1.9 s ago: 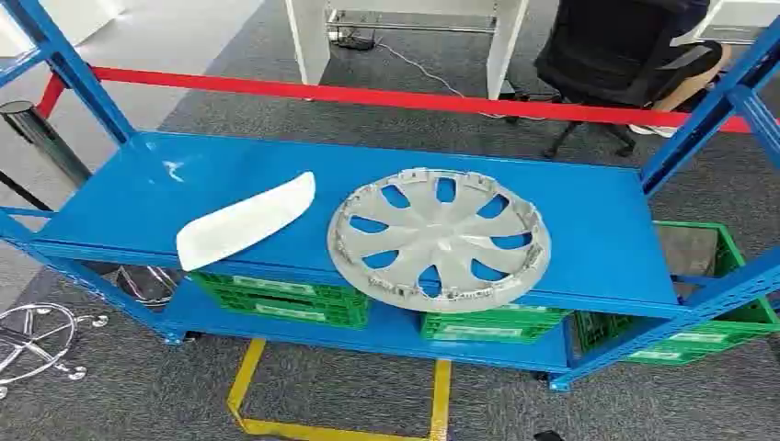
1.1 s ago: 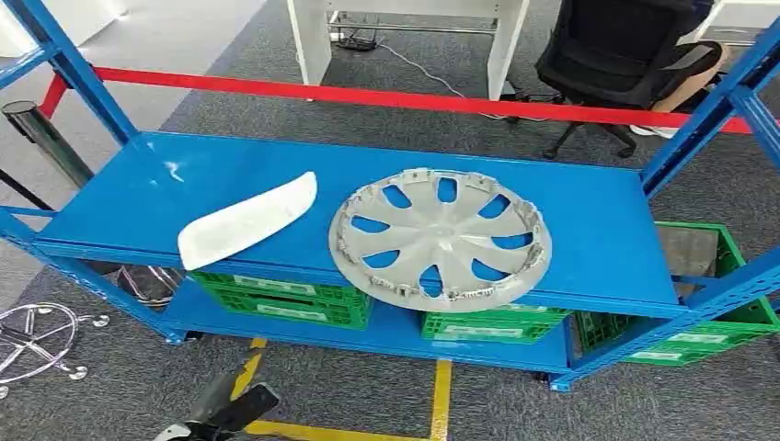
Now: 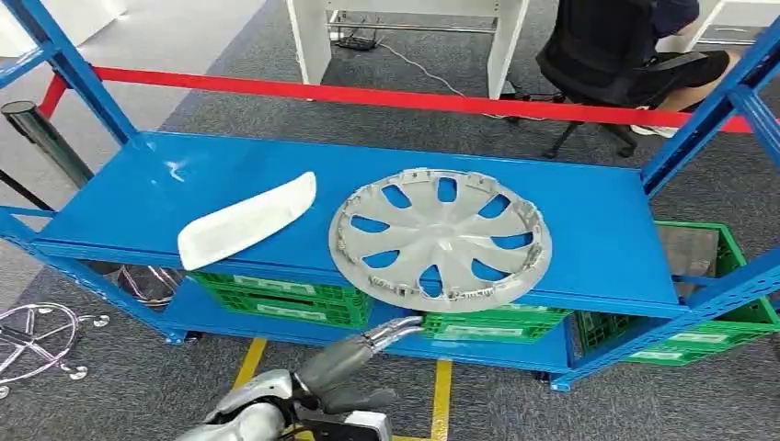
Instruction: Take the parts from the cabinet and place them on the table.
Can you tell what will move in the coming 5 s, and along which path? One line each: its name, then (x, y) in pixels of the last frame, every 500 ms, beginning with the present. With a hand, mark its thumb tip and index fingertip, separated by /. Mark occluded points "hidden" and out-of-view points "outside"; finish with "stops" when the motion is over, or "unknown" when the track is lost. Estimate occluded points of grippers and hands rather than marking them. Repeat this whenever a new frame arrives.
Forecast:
left robot hand: (395, 396)/(423, 328) (361, 385)/(354, 299) (290, 355)/(242, 287) (203, 328)/(144, 271) (187, 294)/(132, 237) (190, 264)/(140, 204) (199, 264)/(155, 205) (223, 281)/(190, 222) (269, 309)/(257, 248) (280, 320)/(277, 259) (268, 320)/(264, 260)

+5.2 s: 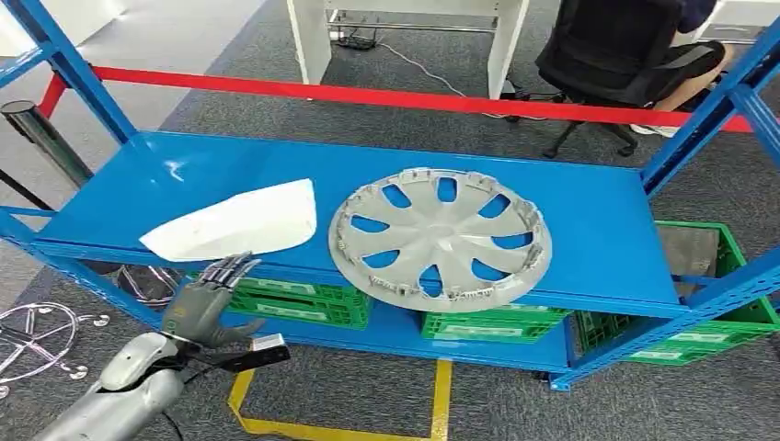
left robot hand: (263, 320)/(260, 261) (220, 322)/(219, 262) (181, 315)/(186, 256) (168, 301)/(176, 244) (162, 300)/(163, 243) (151, 293)/(144, 235) (140, 287)/(124, 227) (138, 279)/(105, 218) (168, 268)/(89, 205) (188, 263)/(133, 211) (200, 267)/(141, 216)

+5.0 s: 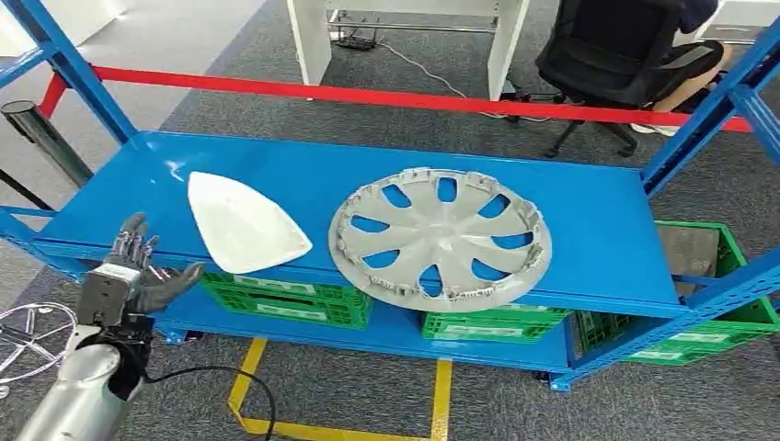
left robot hand: (200, 267)/(141, 216) (222, 268)/(161, 211) (245, 277)/(200, 214) (268, 297)/(262, 227) (282, 301)/(278, 232) (289, 305)/(286, 236) (274, 306)/(271, 236) (271, 306)/(266, 240) (279, 303)/(268, 241) (272, 296)/(264, 247) (252, 272)/(257, 261)

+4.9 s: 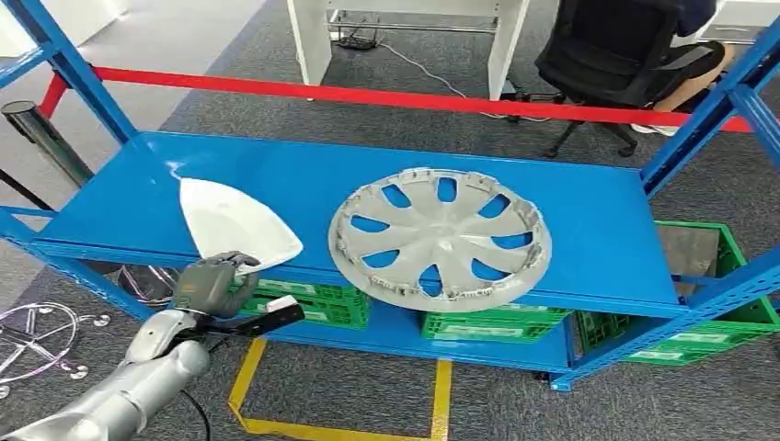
white curved plastic cover: (234, 228) (212, 229) (194, 193) (140, 160) (92, 145) (64, 169) (36, 214) (19, 233) (15, 238) (11, 241) (8, 244)
left robot hand: (253, 273)/(258, 262) (247, 268)/(251, 257) (234, 242)/(235, 231) (197, 225)/(196, 214) (162, 222)/(158, 211) (132, 238)/(122, 227) (92, 265)/(78, 255) (66, 278)/(54, 269) (59, 283)/(47, 273) (53, 285)/(40, 276) (47, 287)/(32, 278)

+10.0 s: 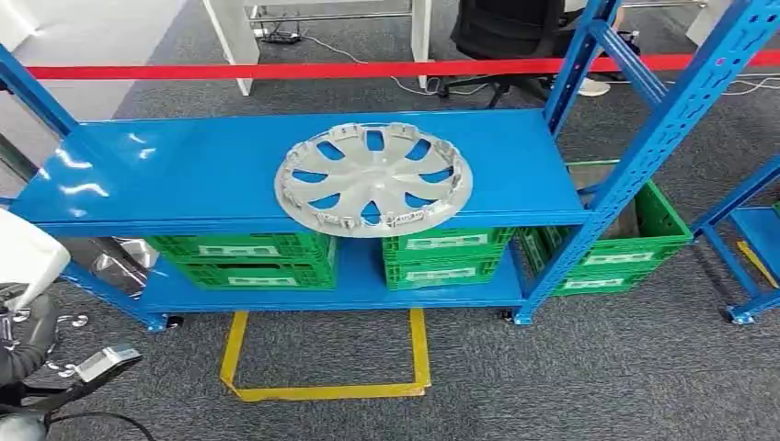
white curved plastic cover: (5, 251) (3, 253) (3, 252) (5, 250) (6, 247) (17, 245) (20, 252) (10, 274) (6, 284) (9, 277) (11, 273)
left robot hand: (41, 295)/(28, 287) (34, 294)/(19, 286) (34, 292)/(19, 284) (39, 291)/(25, 283) (44, 289)/(30, 281) (61, 289)/(49, 281) (59, 296)/(48, 288) (30, 312)/(18, 304) (16, 319)/(2, 310) (24, 312)/(8, 303) (29, 310)/(11, 300)

